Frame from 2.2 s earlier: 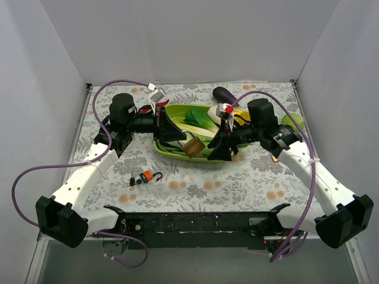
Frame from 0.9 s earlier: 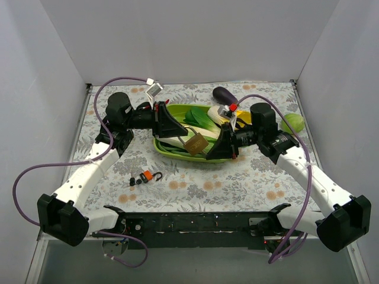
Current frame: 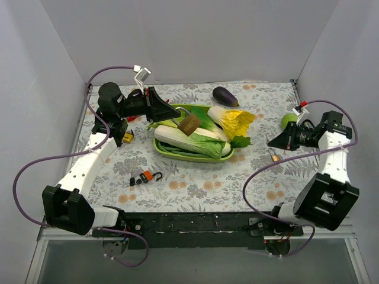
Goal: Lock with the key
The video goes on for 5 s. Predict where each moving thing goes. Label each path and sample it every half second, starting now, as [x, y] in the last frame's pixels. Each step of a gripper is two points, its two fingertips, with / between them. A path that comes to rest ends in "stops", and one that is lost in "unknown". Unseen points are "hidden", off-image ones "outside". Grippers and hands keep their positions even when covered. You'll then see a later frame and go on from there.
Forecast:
large brass padlock: [188, 122] [185, 122] [185, 123] [185, 124] [185, 126] [188, 130] [197, 134] [199, 136] [200, 139] [201, 142] [221, 139]
small silver key: [267, 141] [264, 160] stops
robot's left gripper: [181, 113]/[181, 113] [178, 113]/[179, 113] [178, 114]/[178, 114] [178, 115]/[178, 115] [178, 116]/[178, 116] [180, 122]/[181, 122] [193, 123]/[193, 123] [195, 127]/[195, 128] [197, 130]/[197, 131] [198, 132]/[198, 132] [199, 129]/[197, 134]
robot's right gripper: [268, 144]/[268, 144] [267, 163]/[267, 163] [266, 163]/[266, 163] [264, 161]/[264, 161] [261, 161]/[265, 162] [261, 131]/[274, 127] [210, 127]/[221, 111] [205, 138]/[210, 122] [204, 147]/[205, 137] [203, 147]/[203, 141] [205, 146]/[205, 145]

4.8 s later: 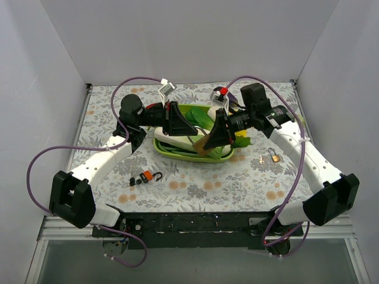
large brass padlock: [201, 142] [248, 135] [275, 140] [258, 157] [251, 158] stops
robot's left gripper: [198, 132]/[198, 132] [183, 118]/[184, 121] [174, 113]/[178, 116] [173, 113]/[178, 115] [173, 114]/[178, 116] [173, 114]/[178, 116] [173, 115]/[178, 117] [173, 115]/[178, 117] [173, 116]/[177, 118] [173, 117]/[177, 119] [170, 119]/[175, 120]
robot's right gripper: [203, 146]/[203, 145] [234, 134]/[235, 133] [276, 143]/[277, 143] [253, 162]/[254, 163] [250, 158]/[251, 159] [248, 160]/[250, 161] [248, 160]/[251, 162] [247, 160]/[249, 161] [245, 158]/[247, 160] [246, 154]/[256, 159] [247, 153]/[259, 158]

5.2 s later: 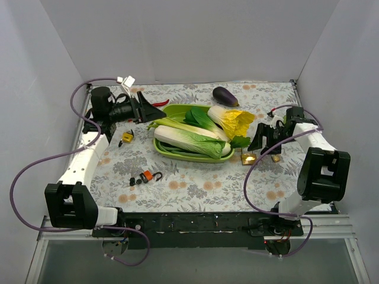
orange and black padlock: [150, 176] [150, 176] [150, 176] [150, 176] [150, 176] [152, 177] [172, 142] [187, 100] [175, 77] [171, 76] [169, 77]
black-headed keys on a ring: [135, 181] [135, 181] [135, 181] [135, 181] [135, 181] [137, 182] [160, 156] [181, 119] [180, 97] [176, 99] [175, 99]
robot's left gripper: [159, 115]/[166, 114] [117, 114]/[134, 112] [138, 159]/[152, 170] [144, 169]/[156, 182] [142, 171]/[153, 182] [145, 175]/[151, 181] [166, 143]/[172, 148] [184, 105]/[190, 105] [177, 85]/[180, 78] [173, 86]/[175, 77] [172, 86]/[174, 77]
robot's right gripper: [249, 149]/[261, 153] [269, 129]/[284, 130] [261, 124]/[276, 121] [257, 128]/[272, 124] [257, 128]/[272, 124] [257, 127]/[271, 123] [255, 116]/[271, 111] [226, 100]/[241, 89] [185, 99]/[202, 88] [170, 88]/[187, 78] [168, 86]/[182, 80]

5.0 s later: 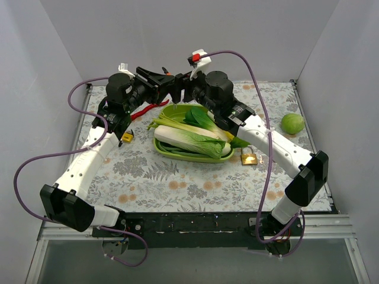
orange and black padlock: [169, 78] [168, 76] [182, 82] [199, 113] [200, 137] [201, 139] [202, 140] [200, 144] [198, 149] [198, 142] [199, 143]
black-headed keys on a ring: [175, 99] [176, 99] [195, 103] hidden [220, 147] [218, 149] [221, 149] [217, 152] [217, 157] [212, 147] [213, 148]
robot's left gripper: [172, 86]/[174, 77] [171, 85]/[173, 75] [141, 88]/[146, 71] [155, 112]/[162, 125] [185, 131]/[186, 141] [191, 140]/[191, 142] [193, 143]/[193, 145] [196, 147]/[196, 148] [194, 151]/[195, 153] [192, 144]/[192, 145] [193, 145]/[193, 146]
robot's right gripper: [168, 86]/[182, 80] [168, 83]/[172, 81] [182, 88]/[186, 86] [203, 120]/[204, 116] [206, 140]/[205, 136] [206, 141]/[206, 137] [207, 143]/[206, 139] [203, 147]/[202, 143] [202, 153]/[201, 149] [214, 151]/[213, 140] [214, 149]/[213, 139]

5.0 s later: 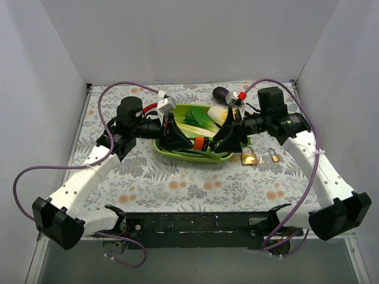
orange and black padlock: [199, 143] [200, 143] [196, 138] [194, 134] [195, 134] [195, 134] [195, 134] [194, 135] [197, 137] [203, 140] [208, 143]
black-headed keys on a ring: [213, 148] [216, 150] [243, 143] [284, 150] [307, 176] [308, 176] [305, 177] [303, 179] stops
robot's left gripper: [193, 145]/[193, 146] [195, 145]/[195, 146] [188, 136]/[188, 137] [188, 136]/[188, 137] [189, 136]/[189, 137] [190, 135]/[190, 136] [190, 135]/[190, 136] [189, 136]/[189, 137] [192, 141]/[192, 142] [202, 145]/[202, 145] [206, 145]/[206, 145]
robot's right gripper: [214, 149]/[213, 139] [212, 145]/[212, 145] [235, 138]/[235, 138] [296, 148]/[296, 148] [306, 171]/[306, 171] [307, 173]/[307, 173] [299, 172]/[299, 172] [300, 173]/[301, 173] [297, 163]/[307, 158] [241, 137]/[247, 120] [206, 154]/[207, 134]

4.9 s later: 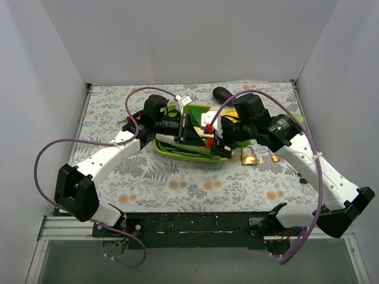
orange and black padlock: [208, 142] [208, 144] [208, 144] [208, 144] [208, 144] hidden hidden hidden hidden hidden [282, 176]
robot's left gripper: [205, 145]/[206, 144] [205, 147]/[206, 147] [205, 148]/[206, 148] [206, 149]/[206, 149] [204, 149]/[208, 149] [185, 132]/[194, 135] [177, 124]/[190, 131] [172, 123]/[186, 129] [170, 123]/[185, 130] [157, 127]/[172, 128] [115, 117]/[132, 120]
robot's right gripper: [210, 153]/[210, 133] [209, 157]/[210, 139] [209, 158]/[211, 141] [208, 156]/[209, 140] [208, 153]/[209, 142] [258, 138]/[264, 130] [280, 176]/[288, 172] [278, 178]/[286, 176] [278, 177]/[286, 175] [276, 178]/[289, 174] [283, 158]/[300, 152]

